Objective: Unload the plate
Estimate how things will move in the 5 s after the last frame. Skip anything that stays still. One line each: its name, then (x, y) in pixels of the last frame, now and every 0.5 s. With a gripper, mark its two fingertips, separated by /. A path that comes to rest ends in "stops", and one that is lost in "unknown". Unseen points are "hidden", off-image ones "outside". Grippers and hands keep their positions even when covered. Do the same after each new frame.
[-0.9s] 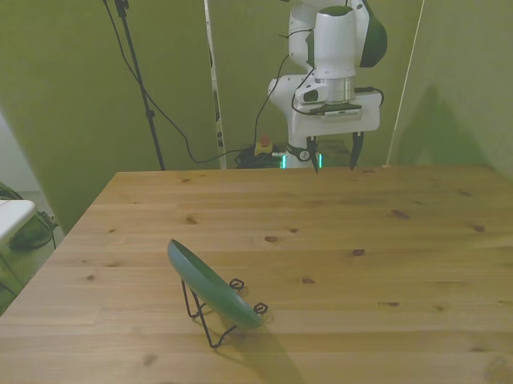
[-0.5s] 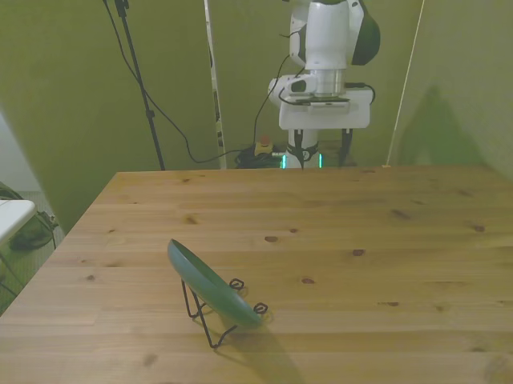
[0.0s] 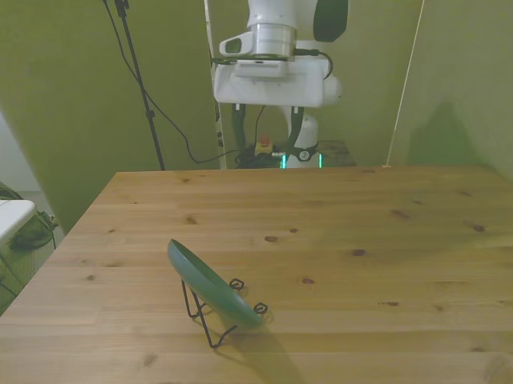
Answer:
green plate: (214, 283) (214, 283) (214, 283) (214, 283) (214, 283) (214, 283) (214, 283) (213, 294) (249, 270) (323, 216) (373, 204)
black wire plate stand: (222, 310) (222, 310) (222, 310) (222, 310) (222, 310) (222, 310) (222, 310) (226, 318) (231, 322) stops
gripper: (240, 153)/(281, 157) (210, 163)/(253, 172) (172, 194)/(221, 210) (138, 210)/(186, 231) (141, 231)/(189, 250) (149, 245)/(200, 259) (155, 253)/(191, 261) (166, 256)/(180, 259) (185, 252)/(186, 252) (287, 168)/(287, 168) (327, 190)/(327, 190)

